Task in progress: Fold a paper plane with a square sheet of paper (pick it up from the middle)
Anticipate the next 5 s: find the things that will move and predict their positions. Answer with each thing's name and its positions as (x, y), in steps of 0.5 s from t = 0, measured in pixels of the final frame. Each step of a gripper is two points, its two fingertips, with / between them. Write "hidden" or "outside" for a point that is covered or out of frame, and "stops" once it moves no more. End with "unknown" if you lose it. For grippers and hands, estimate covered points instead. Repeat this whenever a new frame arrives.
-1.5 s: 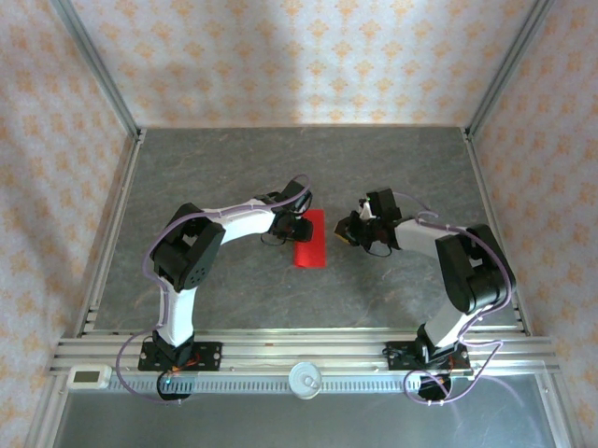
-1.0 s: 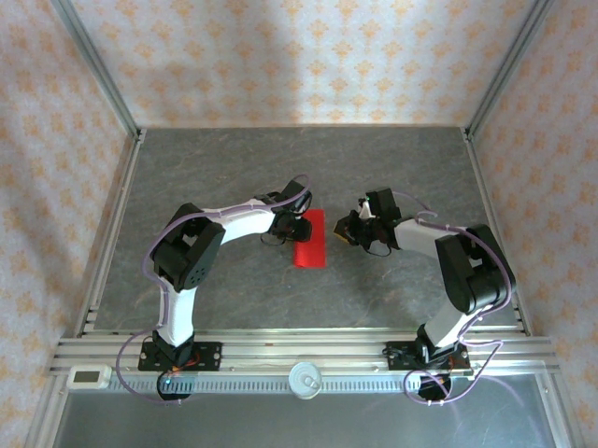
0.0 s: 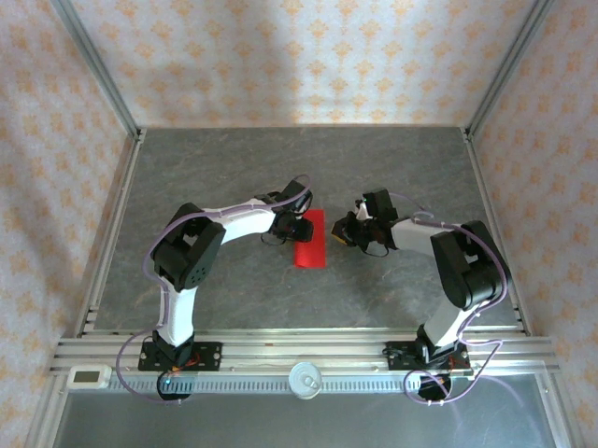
robot's left gripper: (291, 233)/(305, 235) (292, 233)/(305, 235) (292, 233)/(305, 235) (291, 232)/(307, 234) (291, 209)/(293, 208) (316, 227)/(316, 227) (314, 237)/(314, 236) (310, 237)/(310, 237) (306, 227)/(306, 227) (304, 222)/(304, 222) (308, 225)/(308, 225)
robot's right gripper: (331, 233)/(333, 235) (323, 232)/(323, 233) (315, 235)/(315, 235) (317, 236)/(317, 237) (325, 238)/(325, 238) stops

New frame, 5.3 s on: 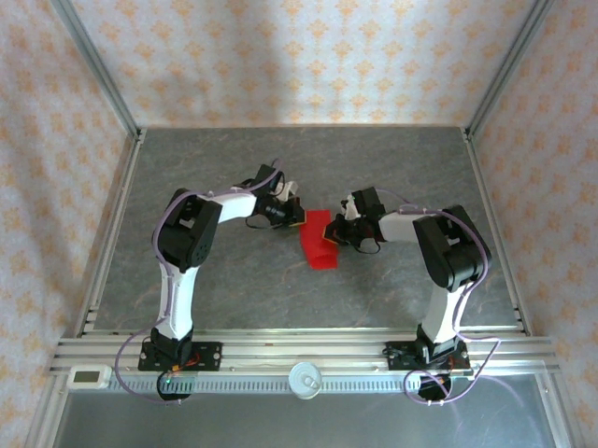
robot's left gripper: (304, 221)/(304, 220) (295, 209)/(295, 209) (303, 209)/(304, 209) (305, 214)/(305, 214) (296, 207)/(296, 206) (313, 221)/(313, 221) (307, 235)/(307, 235) (310, 232)/(310, 232) (307, 249)/(307, 249) (302, 248)/(302, 248) (316, 251)/(316, 251)

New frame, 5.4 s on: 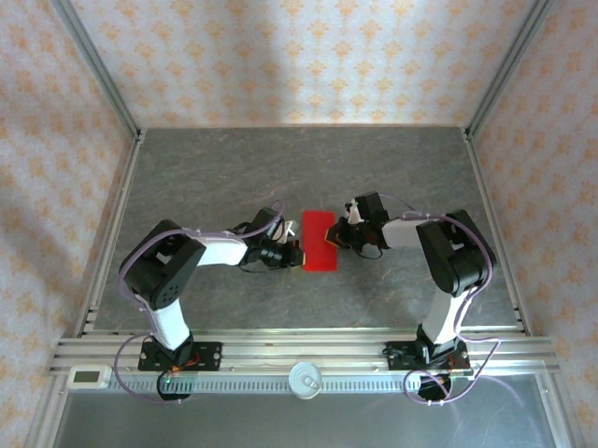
robot's left gripper: (304, 262)/(304, 262) (312, 248)/(312, 248) (306, 267)/(306, 267) (304, 263)/(304, 263) (311, 267)/(311, 267) (302, 274)/(302, 274) (298, 245)/(298, 245) (317, 220)/(317, 220) (316, 231)/(316, 231) (315, 232)/(316, 232) (316, 218)/(319, 217)
robot's right gripper: (327, 240)/(328, 240) (327, 240)/(328, 240) (328, 241)/(328, 241) (328, 241)/(328, 241) (328, 241)/(328, 241) (328, 241)/(328, 241) (328, 233)/(332, 235) (341, 250)/(348, 254) (336, 253)/(344, 258) (335, 243)/(343, 249) (332, 242)/(332, 242)

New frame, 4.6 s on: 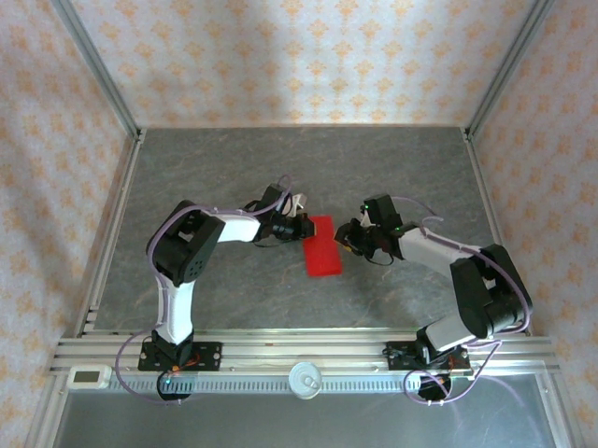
robot's left gripper: (314, 233)/(315, 232) (315, 218)/(318, 217) (308, 233)/(311, 233) (307, 238)/(310, 237) (309, 238)/(311, 238) (308, 238)/(310, 238) (309, 237)/(311, 236) (314, 231)/(315, 231) (308, 251)/(309, 251) (317, 249)/(318, 249) (311, 259)/(312, 259)
robot's right gripper: (335, 239)/(341, 243) (330, 240)/(330, 240) (327, 244)/(328, 245) stops

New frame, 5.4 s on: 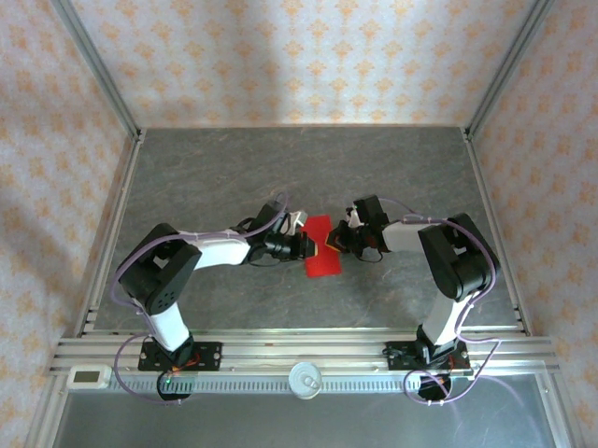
robot's left gripper: (315, 252)/(317, 252) (309, 269)/(311, 269) (314, 273)/(315, 273) (312, 269)/(314, 269) (312, 224)/(314, 224) (312, 230)/(314, 229) (312, 230)/(314, 229) (312, 230)/(314, 230) (312, 228)/(318, 226) (308, 223)/(312, 223) (317, 255)/(318, 255)
robot's right gripper: (327, 244)/(327, 244) (327, 244)/(327, 244) (327, 244)/(327, 244) (326, 238)/(331, 242) (338, 251)/(347, 258) (331, 255)/(341, 262) (326, 248)/(332, 253) (330, 241)/(332, 243) (333, 246)/(333, 246) stops

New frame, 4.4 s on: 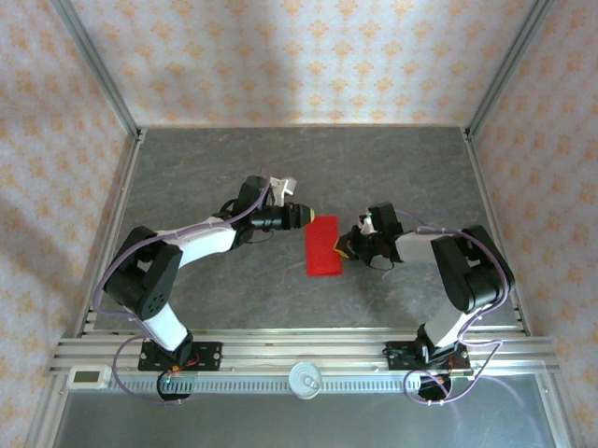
robot's left gripper: (307, 216)/(314, 215) (318, 253)/(319, 253) (313, 262)/(315, 262) (313, 258)/(316, 258) (323, 256)/(331, 263) (329, 256)/(343, 276) (325, 250)/(338, 268) (326, 251)/(334, 262) (328, 256)/(328, 257) (318, 243)/(318, 243) (325, 250)/(325, 250)
robot's right gripper: (335, 248)/(335, 249) (333, 248)/(333, 249) (330, 247)/(331, 248) (330, 242)/(331, 242) (331, 242)/(332, 242) (332, 243)/(332, 243) (331, 243)/(332, 243) (331, 243)/(332, 243) (331, 242)/(332, 244) (353, 232)/(360, 238) (346, 247)/(349, 249)

